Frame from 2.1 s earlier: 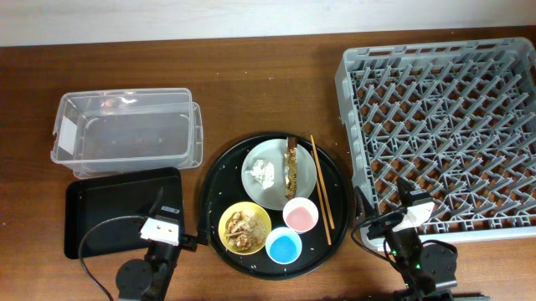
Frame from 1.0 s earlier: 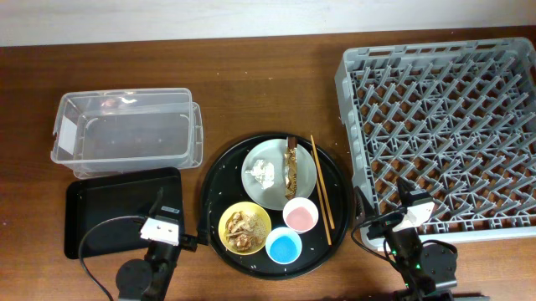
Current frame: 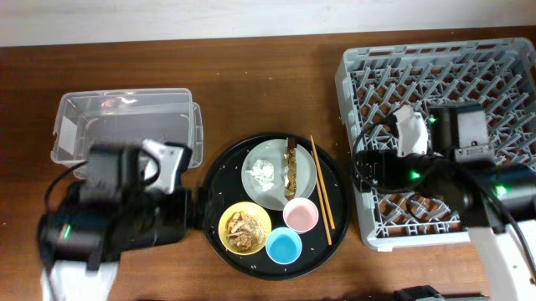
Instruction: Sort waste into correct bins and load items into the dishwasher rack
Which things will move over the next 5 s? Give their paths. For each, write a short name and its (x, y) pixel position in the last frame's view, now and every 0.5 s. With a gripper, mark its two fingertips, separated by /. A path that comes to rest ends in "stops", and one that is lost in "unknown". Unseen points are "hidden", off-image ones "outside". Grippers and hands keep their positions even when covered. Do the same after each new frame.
pink cup: (300, 215) (300, 215) (293, 187) (302, 176) (311, 179) (311, 177) (331, 179) (367, 188) (388, 195) stops
blue cup: (284, 246) (284, 246) (284, 246) (284, 246) (284, 246) (284, 246) (284, 246) (284, 246) (284, 246) (284, 247) (284, 231)
robot's left gripper: (181, 194)/(222, 201) (267, 196)/(300, 216) (281, 205)/(281, 205) (296, 162)/(296, 162) (307, 163)/(307, 163) (308, 162)/(308, 162) (310, 156)/(309, 159) (272, 145)/(286, 145) (244, 174)/(276, 176) (255, 228)/(281, 239) (268, 240)/(271, 241)
robot's right gripper: (346, 166)/(385, 164) (385, 197)/(432, 203) (386, 201)/(432, 208) (341, 190)/(370, 164) (319, 197)/(330, 174) (319, 195)/(328, 174) (317, 194)/(324, 177) (401, 213)/(431, 218) (371, 184)/(408, 190) (374, 176)/(415, 175) (373, 177)/(414, 176)

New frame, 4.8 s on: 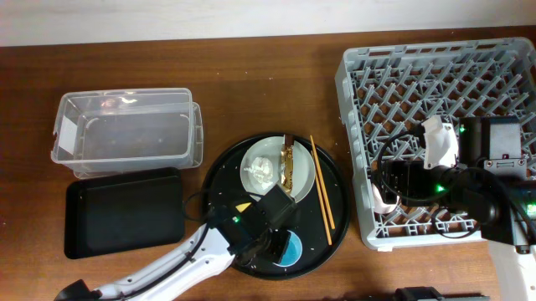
blue cup: (285, 248) (283, 205) (281, 180) (281, 180) (280, 180) (296, 168) (390, 169) (439, 186) hidden (438, 191) (438, 191)
robot's left gripper: (269, 242)/(279, 246) (267, 241)/(267, 241) (261, 172)/(261, 172) (263, 173)/(263, 173) (263, 170)/(263, 170) (263, 170)/(263, 170) (261, 163)/(265, 176) (261, 164)/(265, 176) (213, 212)/(239, 213) (258, 242)/(270, 246) (265, 226)/(278, 231)
robot's right gripper: (373, 177)/(414, 176) (373, 180)/(414, 179) (327, 223)/(330, 188) (310, 199)/(307, 171) (286, 210)/(284, 184) (285, 205)/(283, 180) (424, 180)/(452, 193) (416, 179)/(456, 197) (344, 184)/(384, 179) (345, 177)/(389, 183) (345, 177)/(389, 183)

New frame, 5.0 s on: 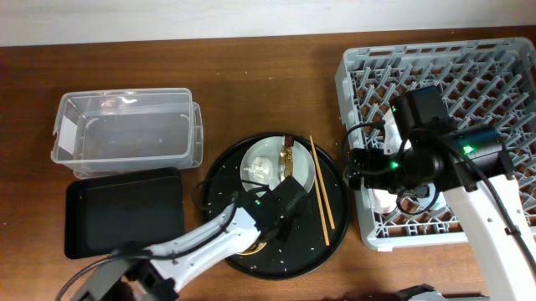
yellow bowl: (246, 229) (235, 213) (164, 189) (160, 196) (160, 200) (160, 205) (201, 218) (243, 231) stops
food scraps: hidden hidden (158, 202) (154, 222) (155, 218) stops
crumpled white tissue: (261, 172) (261, 172) (261, 172) (261, 172) (261, 172) (261, 172) (261, 172) (261, 172) (234, 154) (208, 136) (166, 141)
robot's left gripper: (265, 226)/(278, 231) (276, 228)/(276, 228) (174, 181)/(174, 181) (161, 178)/(161, 178) (159, 177)/(159, 177) (175, 202)/(175, 202) (217, 218)/(217, 218) (246, 236)/(271, 244) (256, 170)/(279, 173) (202, 121)/(202, 121) (202, 128)/(233, 129)

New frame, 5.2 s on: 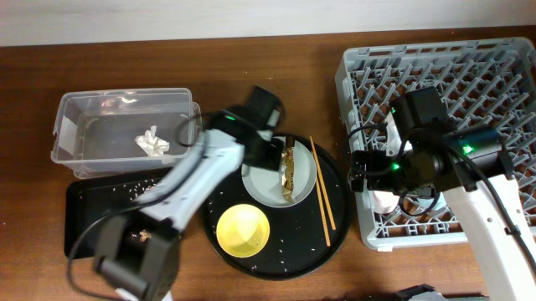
yellow bowl: (243, 231) (243, 231) (243, 231) (243, 231) (243, 231) (243, 231) (243, 231) (243, 231) (243, 231) (280, 210) (359, 167)
brown and gold wrapper: (288, 168) (260, 159) (174, 134) (166, 135) stops
robot's left gripper: (248, 154)/(275, 158) (281, 173)/(281, 173) (168, 114)/(169, 114) (108, 144)/(165, 136) (82, 159)/(146, 148) (139, 187)/(185, 185) (154, 192)/(196, 192) stops
robot's right gripper: (350, 179)/(396, 184) (350, 180)/(396, 184) (350, 180)/(396, 185) (351, 182)/(397, 187) (350, 182)/(397, 187) (350, 182)/(397, 186) (350, 182)/(397, 186) (346, 173)/(391, 176) (266, 231)/(294, 224) (271, 240)/(272, 240) (432, 154)/(433, 154)

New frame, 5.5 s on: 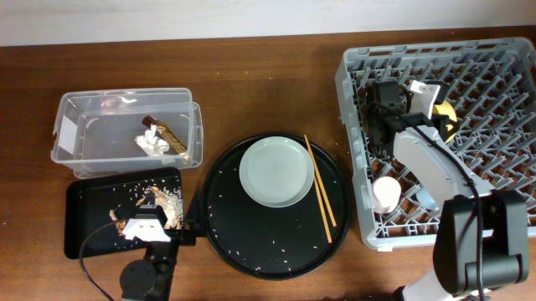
yellow bowl: (443, 120) (424, 128) (410, 135) (410, 135) (410, 135) (410, 135) hidden hidden (396, 137) stops
grey plate: (276, 171) (276, 171) (275, 173) (276, 172) (298, 151) hidden (488, 130) (492, 133) (493, 132) (493, 139) (497, 146)
robot's right gripper: (455, 126)/(455, 126) (401, 132)/(422, 127) (283, 199)/(304, 196) (296, 202)/(297, 203) (395, 138)/(396, 138) (495, 103)/(495, 103) (458, 96)/(459, 96) (474, 84)/(479, 83) (474, 133)/(496, 155) (482, 156)/(491, 176) (509, 181)/(518, 204)

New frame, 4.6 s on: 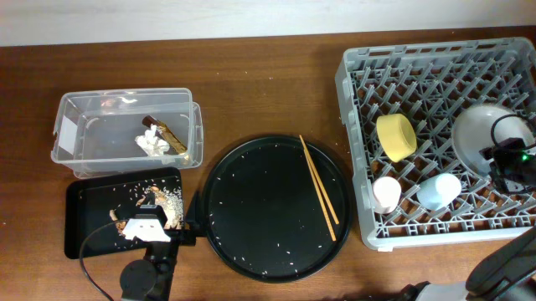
grey plate: (492, 141) (498, 148) (494, 150) (459, 119) (459, 110) (451, 115) (425, 117) (421, 113) stops
robot's right gripper: (481, 151)/(489, 170) (512, 183)/(520, 206) (502, 183)/(508, 200) (501, 137)/(501, 137) (497, 98)/(497, 98) (461, 94)/(461, 94) (399, 66)/(423, 58) (297, 162)/(327, 148) (319, 183)/(320, 183) (312, 181)/(314, 180) (311, 180)/(313, 180)

